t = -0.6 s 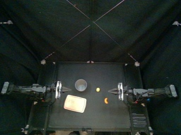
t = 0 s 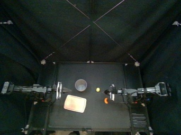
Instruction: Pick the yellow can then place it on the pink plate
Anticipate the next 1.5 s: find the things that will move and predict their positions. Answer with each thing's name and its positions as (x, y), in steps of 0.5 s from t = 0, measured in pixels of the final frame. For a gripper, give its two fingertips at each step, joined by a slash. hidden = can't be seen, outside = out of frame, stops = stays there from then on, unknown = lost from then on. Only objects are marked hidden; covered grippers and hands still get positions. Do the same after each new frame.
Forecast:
robot's right gripper: (102, 94)/(102, 93) (98, 93)/(100, 87) (97, 92)/(99, 87) (97, 93)/(99, 87)

